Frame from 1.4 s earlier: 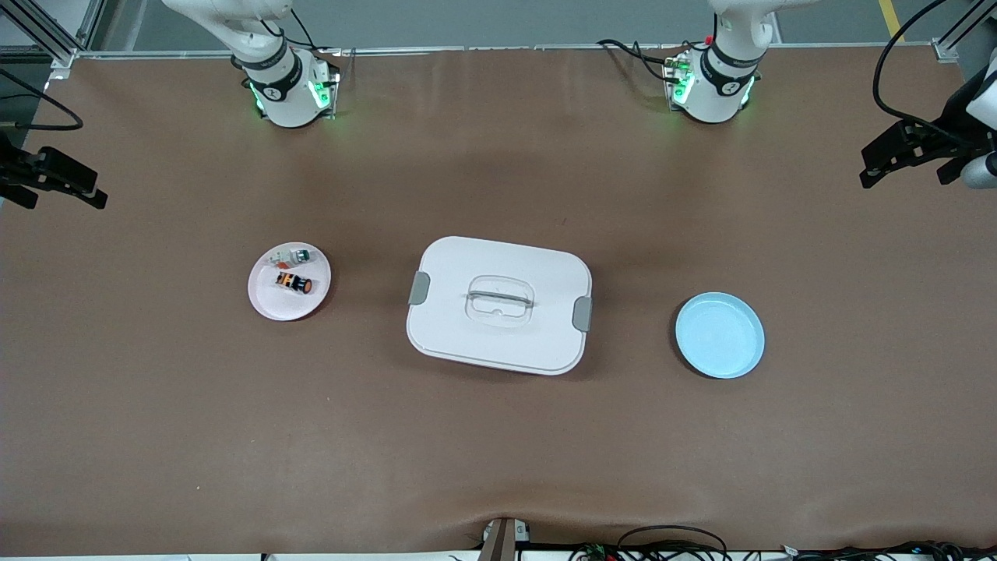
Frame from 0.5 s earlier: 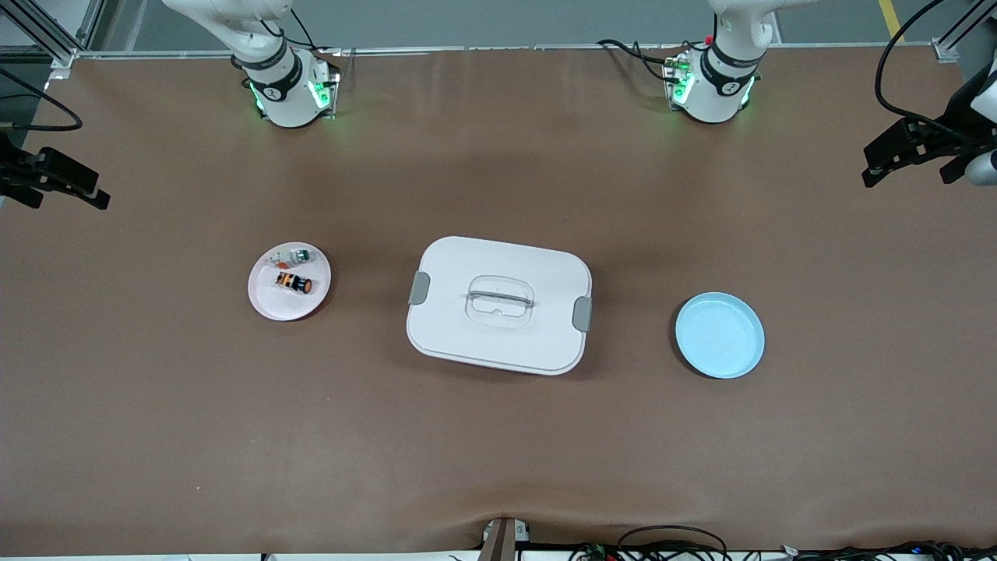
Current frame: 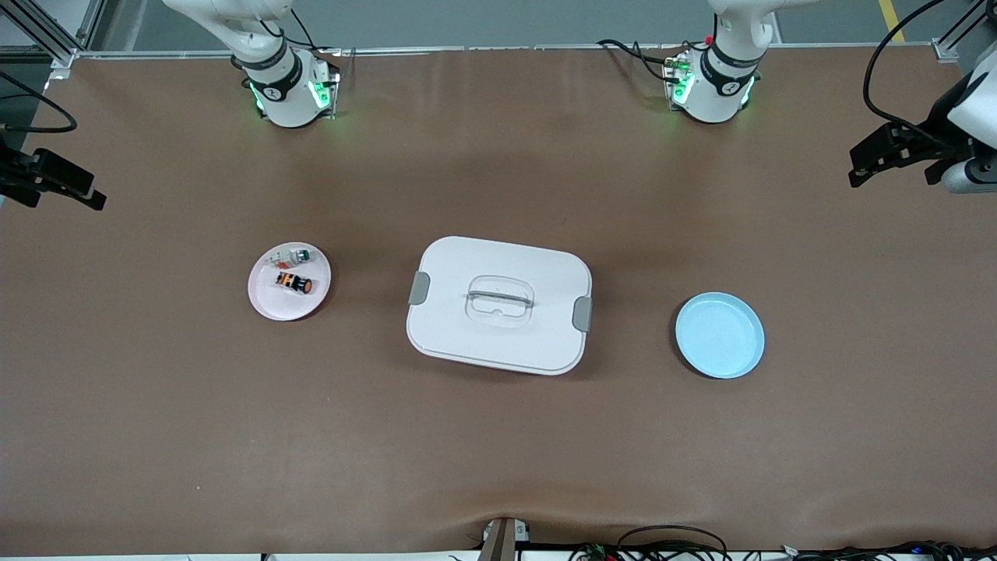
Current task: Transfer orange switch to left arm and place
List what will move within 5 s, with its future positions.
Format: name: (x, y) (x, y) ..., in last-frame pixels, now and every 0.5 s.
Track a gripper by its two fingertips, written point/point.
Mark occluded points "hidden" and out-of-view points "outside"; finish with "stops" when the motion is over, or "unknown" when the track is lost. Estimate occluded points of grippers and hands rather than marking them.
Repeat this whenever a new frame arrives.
robot's left gripper: (854, 182)/(924, 179) (850, 182)/(919, 180) (849, 188)/(918, 186) (864, 195)/(933, 192) (881, 197)/(949, 191) (880, 197)/(949, 191) (876, 198)/(943, 192) (871, 198)/(938, 193) stops
robot's right gripper: (41, 202)/(101, 204) (34, 202)/(94, 205) (45, 204)/(104, 208) (97, 250)/(149, 254) (172, 279)/(215, 286) (213, 277)/(251, 287) (246, 283)/(282, 293) (258, 287)/(292, 297) (267, 284)/(302, 293) stops

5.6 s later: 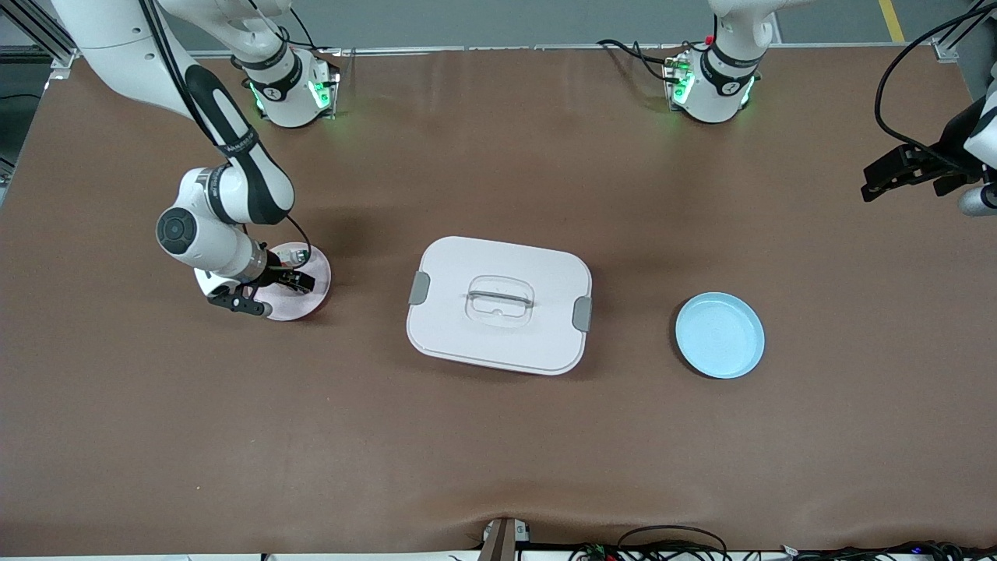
orange and black switch: (293, 282) (293, 282) (308, 282) (368, 271) (425, 258) (461, 253) (489, 257) (532, 251) (554, 247) (568, 243) (571, 242)
robot's left gripper: (867, 196)/(933, 191) (867, 196)/(933, 191) (866, 196)/(932, 191) (857, 196)/(923, 192) (783, 206)/(840, 209) (689, 197)/(742, 208) (616, 213)/(660, 227) (590, 223)/(632, 239) (576, 227)/(611, 241) (568, 246)/(597, 257) (559, 243)/(583, 253)
robot's right gripper: (277, 279)/(309, 287) (281, 280)/(307, 286) (293, 275)/(319, 286) (362, 262)/(387, 281) (419, 244)/(440, 273) (460, 240)/(473, 277) (492, 248)/(497, 288) (542, 241)/(544, 282) (569, 241)/(569, 282) (578, 236)/(577, 277) (583, 233)/(582, 276)

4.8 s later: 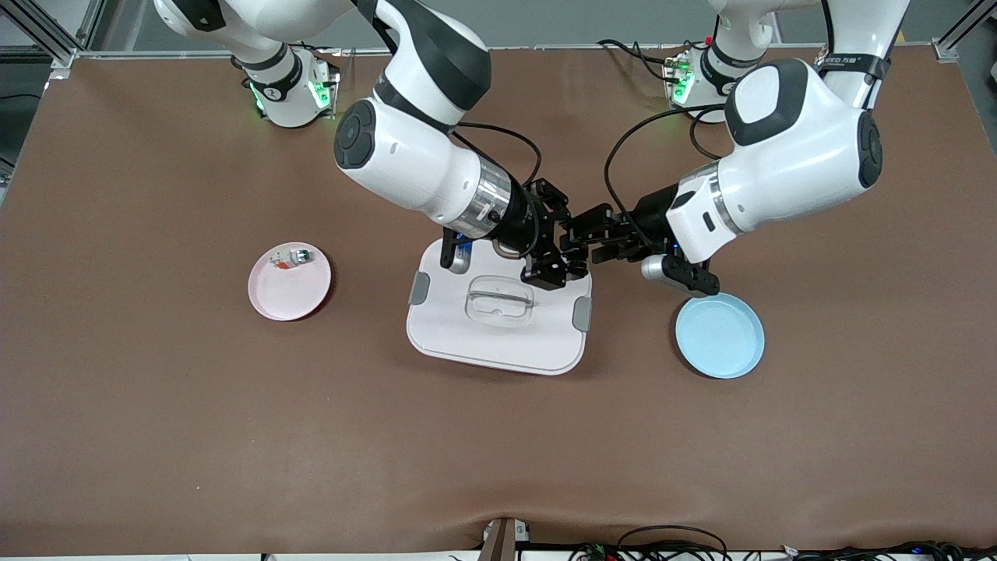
orange and black switch: (570, 242) (572, 242) (608, 254) (644, 266) (690, 281) (745, 300) (743, 320) (734, 330) (728, 333) (722, 336) (721, 337)
robot's left gripper: (563, 244)/(592, 256) (562, 246)/(579, 253) (570, 248)/(587, 256) (614, 249)/(634, 256) (695, 259)/(716, 269) (748, 283)/(764, 299) (749, 309)/(756, 328) (743, 323)/(746, 341) (732, 327)/(735, 344) (723, 327)/(726, 350) (736, 328)/(749, 368)
robot's right gripper: (581, 233)/(580, 275) (586, 236)/(584, 278) (586, 233)/(583, 286) (557, 236)/(562, 291) (458, 229)/(488, 273) (304, 237)/(351, 258) (178, 255)/(233, 251) (125, 241)/(183, 234) (120, 233)/(179, 227) (105, 231)/(165, 227) (59, 220)/(123, 222)

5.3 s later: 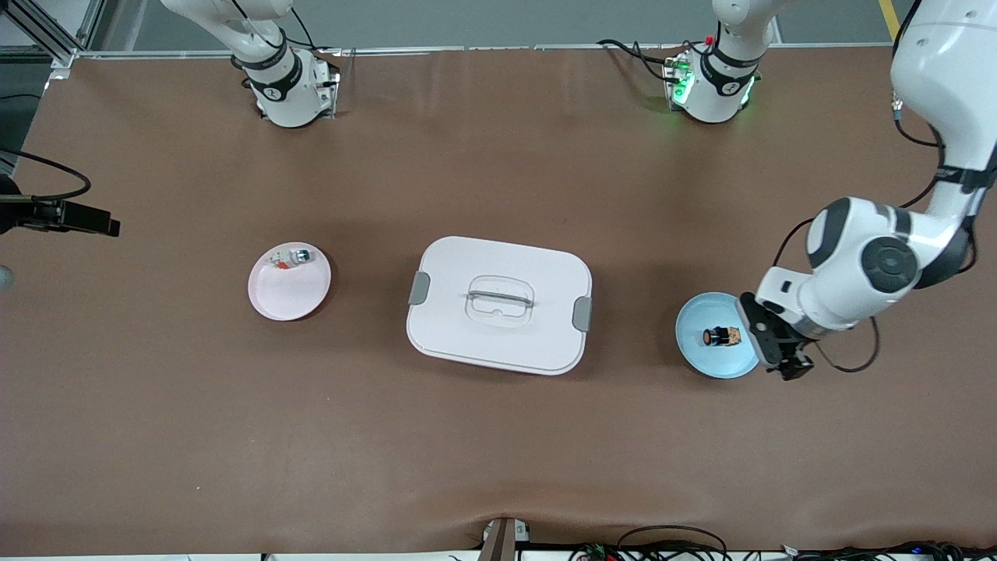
robot's left gripper: (754, 325)/(774, 368) (812, 305)/(855, 348) (805, 300)/(865, 324) (786, 286)/(849, 293) (816, 269)/(886, 269) (827, 223)/(897, 220) (812, 189)/(879, 185) (835, 182)/(901, 175) (833, 182)/(899, 175) stops

